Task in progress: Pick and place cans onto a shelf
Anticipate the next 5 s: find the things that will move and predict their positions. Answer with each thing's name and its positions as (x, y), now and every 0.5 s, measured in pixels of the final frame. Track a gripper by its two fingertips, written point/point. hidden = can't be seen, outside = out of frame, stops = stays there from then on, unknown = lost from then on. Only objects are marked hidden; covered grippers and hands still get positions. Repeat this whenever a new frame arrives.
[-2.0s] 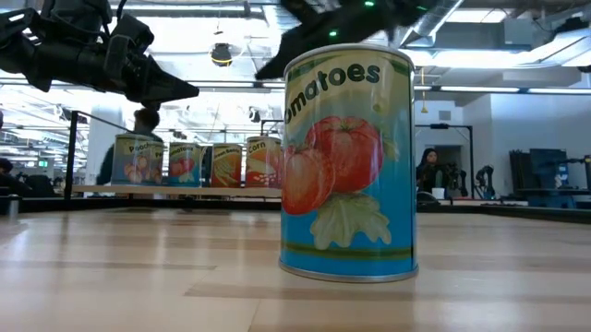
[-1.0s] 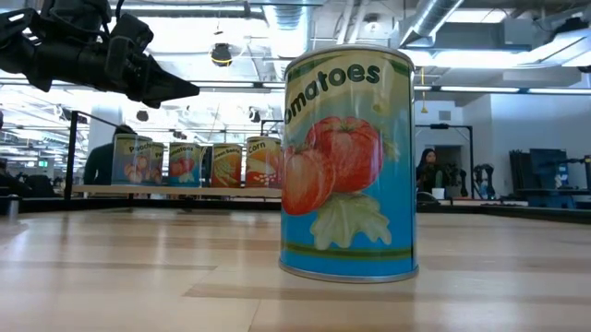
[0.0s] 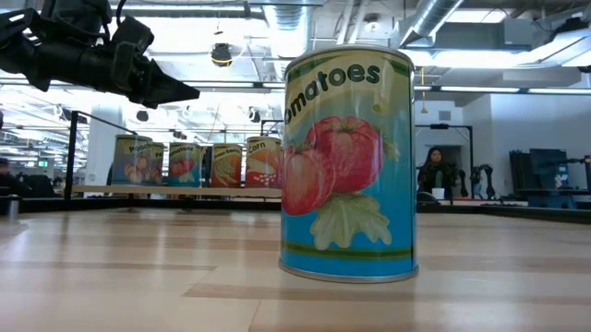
orange green beans can: hidden hidden (296, 149) (264, 152) (263, 171) (276, 184) (276, 184) (276, 184) (275, 184) (275, 184) (266, 178)
robot's left gripper: (199, 94)/(199, 94) (199, 94)/(199, 94) (199, 95)/(199, 95) (198, 96)/(198, 96) (198, 97)/(198, 97) (197, 99)/(197, 99) (196, 89)/(196, 89) (212, 76)/(212, 76) (261, 85)/(261, 84) (293, 135)/(294, 136) (281, 149)/(282, 151)
robot's right gripper: outside outside (364, 91)/(364, 91) (280, 121)/(280, 121) (262, 113)/(265, 118) (292, 58)/(292, 60) (334, 80)/(334, 80) (362, 116)/(362, 117) (363, 130)/(363, 131) (358, 145)/(358, 145) (357, 141)/(357, 141)

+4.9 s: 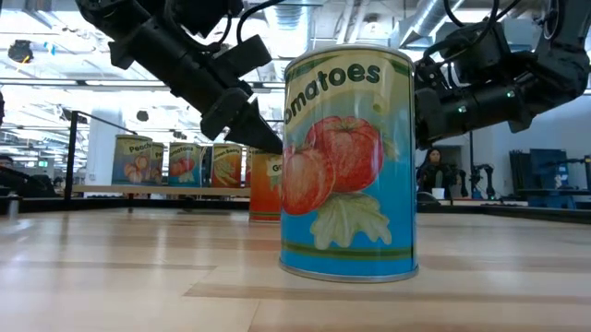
orange green beans can: (273, 184) (236, 154) (212, 143) (211, 157) (216, 160) (218, 159) (220, 158) stops
robot's left gripper: (282, 148)/(283, 151) (271, 143)/(271, 144) (209, 109)/(209, 109) (218, 132)/(218, 132) (224, 133)/(224, 133) (224, 134)/(224, 134) (228, 129)/(228, 129) (227, 129)/(228, 130) (229, 121)/(229, 121) (228, 143)/(228, 143) (231, 145)/(231, 145)

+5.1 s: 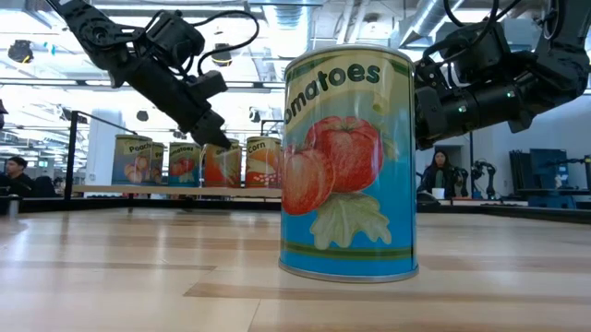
blue tomatoes can: (348, 163) (348, 163) (348, 163) (348, 163) (348, 163) (312, 155) (251, 141) (190, 126) (167, 133) (171, 152) (173, 159)
robot's left gripper: (229, 145)/(229, 145) (231, 135)/(231, 135) (237, 85)/(236, 85) (273, 46)/(261, 42) (305, 24)/(284, 17) (321, 90)/(309, 91) (274, 43)/(273, 43) (202, 59)/(202, 59) (169, 104)/(169, 104) (182, 123)/(182, 123) (185, 137)/(185, 137)
robot's right gripper: (358, 142)/(358, 142) (358, 142)/(358, 142) (356, 139)/(356, 140) (360, 142)/(360, 143) (373, 139)/(373, 140) (374, 134)/(374, 134) (382, 134)/(381, 135) (390, 128)/(389, 129) stops

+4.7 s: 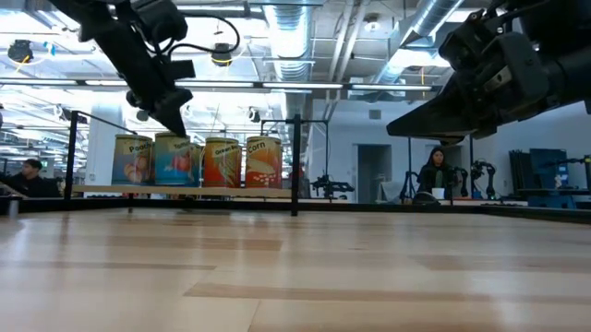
robot's left gripper: (183, 133)/(183, 133) (186, 136)/(187, 137) (188, 132)/(190, 133) (206, 109)/(206, 110) (225, 100)/(225, 100) (204, 104)/(204, 104) (182, 87)/(181, 86) (161, 88)/(161, 88) (157, 82)/(157, 81) (161, 94)/(161, 94) (162, 96)/(162, 96)
robot's right gripper: (391, 127)/(391, 127) (391, 127)/(391, 128) (391, 127)/(391, 128) (394, 133)/(394, 134) (398, 137)/(397, 138) (402, 111)/(401, 111) (426, 61)/(425, 62) (450, 87)/(449, 88) (454, 93)/(454, 94) (451, 102)/(451, 103) (450, 110)/(449, 111)

